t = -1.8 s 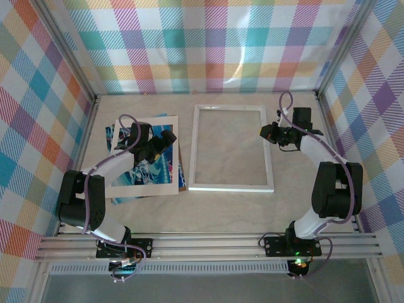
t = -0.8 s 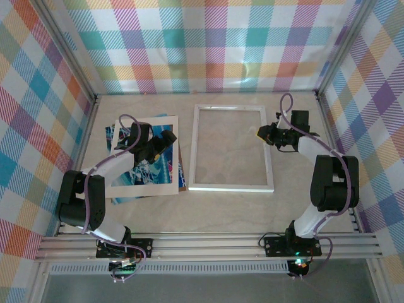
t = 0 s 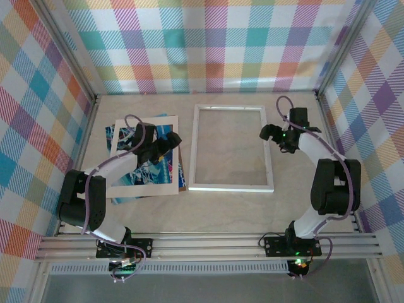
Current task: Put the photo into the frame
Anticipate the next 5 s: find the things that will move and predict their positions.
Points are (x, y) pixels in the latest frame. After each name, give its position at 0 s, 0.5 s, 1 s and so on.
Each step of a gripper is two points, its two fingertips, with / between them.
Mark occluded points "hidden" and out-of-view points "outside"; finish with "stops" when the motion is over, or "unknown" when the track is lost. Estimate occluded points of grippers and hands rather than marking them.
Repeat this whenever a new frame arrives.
white picture frame: (231, 147) (231, 147) (237, 147) stops
clear plastic sheet: (231, 147) (231, 147) (237, 147) stops
white paper mat border: (145, 157) (145, 157) (145, 157) (145, 157) (145, 157) (145, 157) (145, 157) (145, 156) (145, 154) (147, 151) (148, 149)
robot's left gripper: (165, 154)/(179, 142) (177, 165)/(193, 154) (196, 169)/(213, 160) (179, 157)/(195, 146) (150, 181)/(166, 167) (150, 173)/(164, 159) (150, 182)/(164, 167) (151, 184)/(165, 169) (152, 183)/(166, 169) (153, 182)/(167, 168) (148, 162)/(163, 148)
robot's right gripper: (264, 135)/(281, 144) (273, 133)/(293, 142) (270, 131)/(289, 140) (238, 136)/(249, 139) (192, 153)/(197, 153) (174, 132)/(180, 133) (175, 131)/(181, 132) (173, 130)/(178, 131) (169, 129)/(174, 131) (171, 131)/(174, 132) (172, 122)/(172, 122)

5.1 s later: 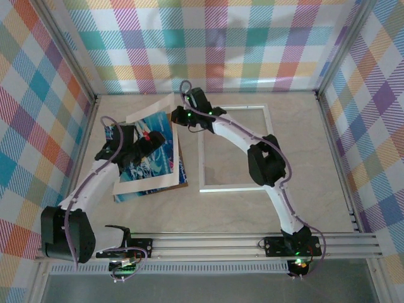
white paper mat border: (148, 148) (195, 139) (215, 143) (235, 146) (240, 146) (240, 145) (240, 143) (239, 141) (238, 144) stops
robot's left gripper: (146, 154)/(161, 140) (140, 146)/(155, 132) (153, 151)/(168, 138) (166, 154)/(182, 143) stops
robot's right gripper: (173, 117)/(173, 117) (209, 105)/(209, 105) (249, 100)/(249, 100) (257, 112)/(257, 112) (261, 117)/(262, 118) (265, 119)/(265, 119) (265, 117)/(265, 117) (262, 113)/(262, 113) (259, 124)/(260, 125) (259, 122)/(267, 129) (265, 120)/(278, 127)

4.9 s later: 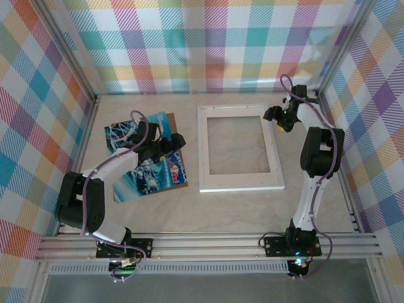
blue photo with white back: (143, 156) (143, 156) (143, 156) (143, 156) (143, 156) (144, 155) (145, 154) (145, 154) (145, 153) (165, 140) (191, 128)
robot's left gripper: (167, 154)/(183, 144) (149, 152)/(164, 139) (142, 173)/(156, 159) (138, 180)/(152, 165) (140, 180)/(153, 165) (140, 180)/(153, 165) (140, 180)/(153, 164) (140, 180)/(153, 164) (138, 179)/(152, 164) (149, 154)/(171, 150) (181, 163)/(200, 175)
robot's right gripper: (265, 119)/(277, 126) (230, 127)/(246, 130) (190, 151)/(198, 151) (177, 172)/(185, 171) (179, 176)/(187, 176) (176, 178)/(185, 178) (173, 176)/(184, 176) (172, 174)/(180, 175) (181, 171)/(181, 171) (196, 157)/(196, 157) (215, 143)/(216, 144)

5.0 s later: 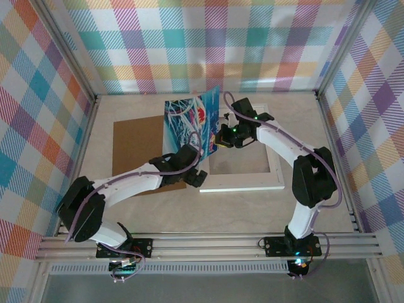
blue photo with white back: (191, 128) (189, 128) (186, 128) (186, 128) (191, 123) (197, 109) (197, 136) (192, 139) (187, 141) (185, 141) (183, 141)
robot's left gripper: (181, 163)/(200, 175) (189, 152)/(204, 163) (195, 157)/(201, 161) (199, 160)/(200, 161) (205, 139)/(206, 139) (194, 101)/(194, 101) (172, 148)/(173, 148) (170, 157)/(170, 157) (165, 160)/(165, 159) (164, 160)/(165, 159) (163, 163)/(163, 163)
robot's right gripper: (215, 143)/(216, 144) (212, 144)/(213, 144) (212, 145)/(213, 146) (214, 133)/(224, 139) (246, 113)/(257, 122) (244, 125)/(256, 135) (231, 138)/(242, 148) (217, 155)/(228, 165) (210, 157)/(220, 168) (206, 152)/(214, 163) (210, 146)/(214, 152)

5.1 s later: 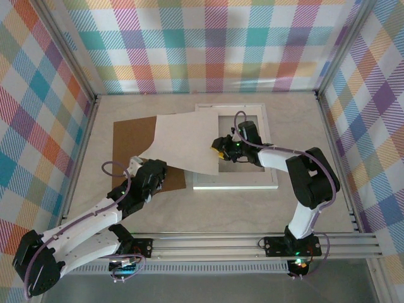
blue photo with white back: (183, 141) (194, 139) (205, 139) (218, 140) (227, 141) (231, 141) (232, 141) (232, 142) stops
robot's left gripper: (163, 163)/(163, 163) (156, 174)/(163, 155) (144, 174)/(152, 154) (151, 168)/(160, 149) (154, 166)/(164, 148) (155, 165)/(166, 148) (156, 165)/(166, 148) (157, 167)/(167, 149) (157, 167)/(167, 149) (157, 167)/(168, 149) (152, 162)/(163, 145)
robot's right gripper: (211, 146)/(214, 151) (217, 136)/(217, 137) (230, 135)/(230, 135) (247, 139)/(247, 139) (257, 140)/(257, 140) (260, 142)/(260, 142) (259, 139)/(259, 139) (256, 140)/(257, 140) (257, 143)/(264, 146) (265, 142)/(280, 147) (240, 136)/(259, 141)

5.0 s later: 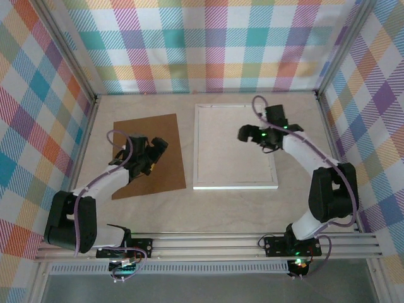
white picture frame: (234, 146) (234, 146) (234, 146) (242, 145) stops
blue photo with white back: (234, 145) (234, 145) (234, 145) (241, 144) stops
brown backing board: (147, 156) (147, 156) (147, 156) (147, 156) (147, 156) (147, 156) (149, 155) (150, 153) (160, 152) (172, 150) (181, 149)
robot's left gripper: (153, 163)/(164, 146) (121, 168)/(128, 148) (116, 171)/(125, 152) (106, 168)/(119, 151) (104, 174)/(117, 156) (109, 171)/(121, 154) (116, 168)/(128, 151) (117, 168)/(130, 152) (131, 161)/(146, 147) (140, 158)/(155, 145) (148, 161)/(164, 148)
robot's right gripper: (241, 136)/(260, 141) (177, 149)/(191, 147) (172, 152)/(186, 150) (179, 152)/(194, 150) (171, 154)/(185, 152) (169, 155)/(183, 153) (169, 155)/(183, 153) (168, 153)/(182, 152) (179, 145)/(194, 145) (190, 152)/(205, 152) (199, 140)/(217, 142)

